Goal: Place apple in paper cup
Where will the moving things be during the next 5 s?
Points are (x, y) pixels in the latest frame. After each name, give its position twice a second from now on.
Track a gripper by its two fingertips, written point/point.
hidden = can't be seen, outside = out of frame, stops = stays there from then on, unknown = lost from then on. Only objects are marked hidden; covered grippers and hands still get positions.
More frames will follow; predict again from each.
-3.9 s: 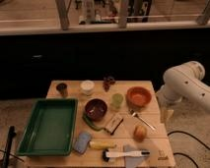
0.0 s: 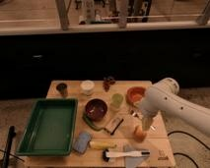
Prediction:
red-yellow apple: (140, 132) (140, 132) (140, 132) (140, 132) (140, 132) (140, 132) (140, 132) (140, 132) (140, 130) (139, 131) (138, 128)
robot's right gripper: (142, 127)/(133, 105) (141, 127)/(132, 105) (139, 126)/(130, 104) (140, 130)/(131, 108) (140, 134)/(131, 112) (142, 137)/(133, 115) (143, 140)/(134, 117) (140, 139)/(132, 119) (137, 133)/(134, 126) (135, 130)/(135, 128) (133, 126)/(133, 125)

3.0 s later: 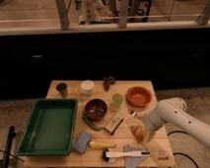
red-yellow apple: (140, 132) (140, 132) (140, 130) (139, 131) (138, 128) (136, 122) (134, 116) (131, 112) (127, 108) (123, 105) (120, 102)
robot's right gripper: (143, 140)/(134, 117) (140, 139)/(132, 119) (137, 133)/(134, 126) (135, 130)/(135, 128) (133, 126)/(133, 125) (131, 121)/(130, 119) (129, 115)/(128, 114) (126, 109)/(126, 108) (122, 102)/(121, 101) (118, 97)/(117, 96) (112, 93)/(111, 92)

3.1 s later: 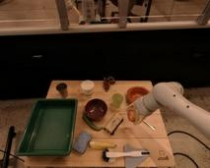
red-yellow apple: (134, 114) (130, 111) (126, 108) (123, 104) (119, 101) (116, 98) (112, 94) (108, 91) (105, 87) (101, 84) (97, 81)
robot's right gripper: (128, 114)/(128, 113) (126, 107)/(125, 106) (121, 101)/(120, 100) (116, 95)/(116, 94) (111, 93)/(110, 91) (105, 90)/(104, 88) (101, 86)/(100, 85) (98, 83)/(97, 82) (94, 81)/(94, 80) (92, 80)/(91, 79) (91, 79)/(90, 78)

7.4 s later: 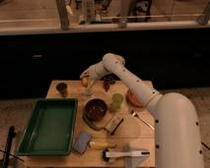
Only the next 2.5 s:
red-yellow apple: (86, 82) (86, 81) (84, 78) (85, 80) (87, 86) (86, 86)
robot's right gripper: (80, 80)/(80, 78) (81, 82)/(78, 75) (84, 85)/(75, 68) (84, 85)/(75, 67) stops

